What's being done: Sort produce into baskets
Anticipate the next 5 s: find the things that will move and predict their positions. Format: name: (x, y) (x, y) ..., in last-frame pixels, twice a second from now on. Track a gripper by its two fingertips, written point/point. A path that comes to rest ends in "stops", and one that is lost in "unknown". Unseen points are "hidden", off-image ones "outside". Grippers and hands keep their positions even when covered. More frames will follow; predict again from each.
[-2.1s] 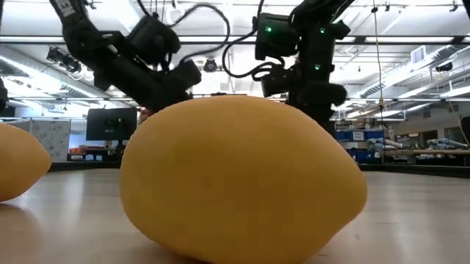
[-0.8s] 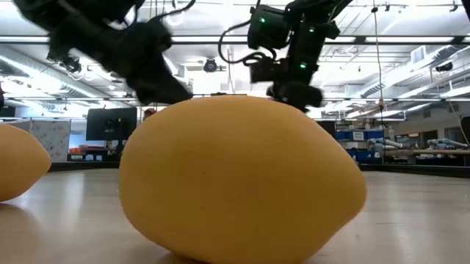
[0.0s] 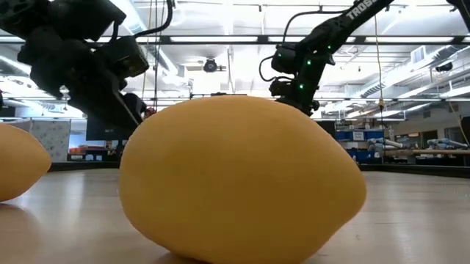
yellow lemon: (0, 162) (0, 162) (0, 162) (21, 158) (41, 153) (151, 94) (210, 67) (217, 73) hidden hidden hidden
robot's left gripper: (152, 140)/(140, 133) (98, 129)/(80, 119) (21, 67)/outside outside (59, 174)/(3, 171) (186, 88)/(174, 84) (221, 67)/(219, 65) (191, 103)/(179, 107) (185, 115)/(170, 111) (188, 113)/(173, 105) (212, 136)/(130, 118)
robot's right gripper: (283, 135)/(292, 131) (256, 122)/(267, 116) (234, 102)/(247, 104) (232, 88)/(245, 95) (224, 87)/(237, 109) (201, 27)/(213, 81) (197, 41)/(215, 82) (222, 103)/(235, 116) (283, 119)/(296, 115) (301, 134)/(319, 125) (293, 125)/(310, 123)

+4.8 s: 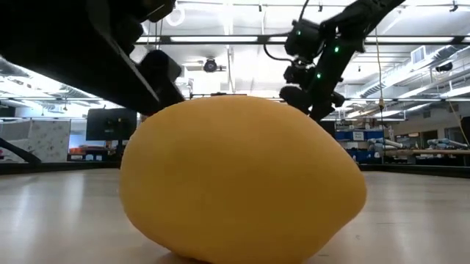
yellow lemon: (239, 180) (239, 180) (247, 165) (283, 88) (301, 62) (306, 60) (308, 61) (302, 82) (296, 109) (295, 124) (294, 140)
robot's left gripper: (198, 125)/(159, 113) (235, 107)/(123, 44) (249, 159)/(156, 149) (267, 109)/(263, 102) (285, 55)/(293, 38) (287, 67)/(295, 55) (293, 59)/(300, 46) (285, 92)/(299, 74) (250, 101)/(265, 88) (241, 114)/(254, 107) (240, 117)/(252, 112)
robot's right gripper: (290, 130)/(307, 128) (297, 116)/(312, 117) (297, 106)/(312, 111) (299, 83)/(312, 105) (320, 34)/(311, 74) (314, 40)/(306, 73) (307, 47)/(302, 71) (295, 76)/(298, 87) (287, 105)/(298, 108) (289, 121)/(300, 122) (290, 123)/(304, 126)

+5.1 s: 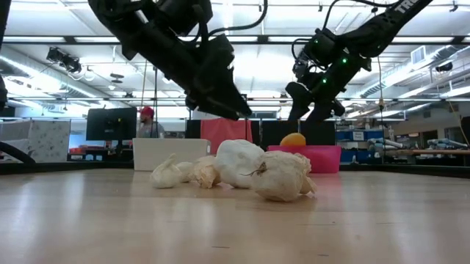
beige pointed garlic: (298, 165) (298, 165) (289, 156) (273, 138) (261, 123) (262, 122) (251, 125) (221, 123) (190, 127) hidden hidden
robot's left gripper: (238, 119)/(250, 114) (226, 132)/(235, 132) (233, 127)/(242, 124) (245, 135)/(256, 131) (255, 122)/(267, 115) (261, 118)/(265, 115) (247, 122)/(250, 119) (215, 122)/(218, 121) (183, 136)/(191, 135) (190, 123)/(200, 120) (225, 123)/(228, 118)
robot's right gripper: (288, 123)/(303, 126) (295, 135)/(302, 138) (299, 170)/(308, 167) (268, 140)/(269, 141) (259, 124)/(259, 118) (261, 123)/(260, 116) (262, 122)/(267, 119) (256, 124)/(264, 126) (254, 122)/(260, 124) (269, 138)/(272, 143) (264, 165)/(267, 166)

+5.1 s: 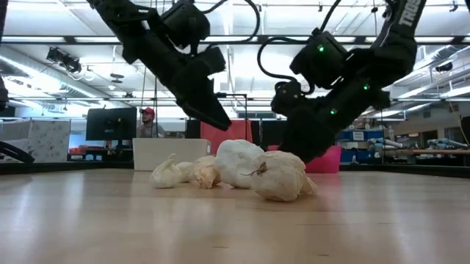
small white garlic: hidden hidden hidden (242, 130) (242, 129) (239, 116) (242, 117) (241, 117) (238, 119) (227, 125) (199, 121)
robot's left gripper: (227, 129)/(230, 126) (236, 143)/(236, 144) (238, 138)/(234, 146) (241, 132)/(239, 140) (246, 124)/(244, 130) (244, 122)/(239, 135) (247, 114)/(239, 130) (249, 112)/(243, 124) (247, 114)/(243, 123) (229, 128)/(229, 131) (201, 116)/(203, 117)
robot's right gripper: (263, 176)/(266, 177) (257, 175)/(259, 176) (244, 143)/(244, 144) (243, 132)/(244, 135) (244, 132)/(245, 135) (243, 120)/(243, 125) (244, 118)/(243, 123) (244, 117)/(243, 122) (243, 117)/(243, 122) (239, 127)/(246, 138) (232, 142)/(239, 147)

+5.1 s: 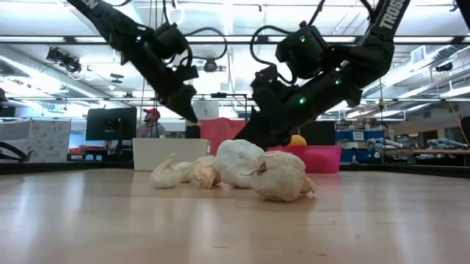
small white garlic: (192, 120) (184, 130) hidden hidden hidden hidden hidden hidden hidden hidden hidden
small garlic clove: hidden hidden hidden (229, 127) (230, 112) (234, 113) hidden hidden hidden hidden (203, 118)
robot's left gripper: (194, 121)/(196, 122) (175, 127)/(182, 130) (196, 125)/(203, 122) (216, 112)/(223, 103) (224, 104)/(230, 94) (235, 122)/(242, 113) (238, 119)/(241, 115) (235, 113)/(238, 109) (240, 105)/(242, 101) (230, 106)/(232, 102) (180, 130)/(183, 129)
robot's right gripper: (229, 146)/(236, 149) (228, 174)/(234, 174) (226, 169)/(228, 169) (228, 141)/(233, 138) (228, 114)/(232, 110) (230, 116)/(236, 111) (232, 116)/(237, 111) (227, 116)/(235, 109) (227, 120)/(248, 110) (237, 123)/(261, 114) (218, 132)/(240, 134)

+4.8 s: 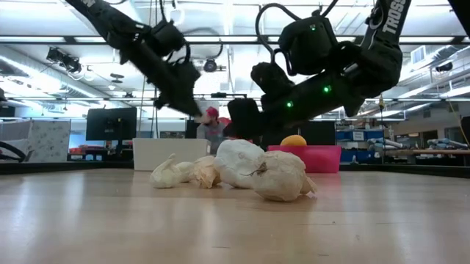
large white garlic bulb: (239, 164) (239, 164) (239, 164) (235, 147) (230, 131) (226, 119) (221, 114) (215, 116) (195, 127) hidden hidden
large papery beige garlic bulb: (281, 176) (281, 176) (281, 176) (281, 176) (281, 176) (281, 176) (281, 176) (281, 176) (281, 176) (291, 176) (341, 176)
small tan garlic bulb: (207, 172) (207, 172) (207, 172) (206, 172) (205, 172) (205, 172) (205, 172) (205, 172) (205, 172) (202, 172) (186, 171)
small stemmed cream garlic: (166, 175) (166, 175) (166, 175) (166, 175) (166, 175) (166, 175) (166, 175) (166, 175) (166, 175) (164, 175) (156, 175)
robot's left gripper: (198, 117)/(201, 115) (171, 132)/(179, 132) (195, 127)/(201, 121) (215, 113)/(216, 109) (220, 111)/(218, 102) (221, 108)/(220, 104) (224, 102)/(225, 100) (221, 107)/(223, 108) (190, 121)/(195, 122) (180, 129)/(191, 130) (195, 98)/(200, 91)
robot's right gripper: (226, 131)/(249, 127) (210, 136)/(225, 147) (258, 124)/(262, 144) (247, 164)/(242, 168) (235, 156)/(235, 155) (229, 126)/(234, 124) (222, 114)/(226, 113) (226, 128)/(235, 129) (230, 136)/(241, 138) (227, 139)/(234, 145) (197, 166)/(201, 162)

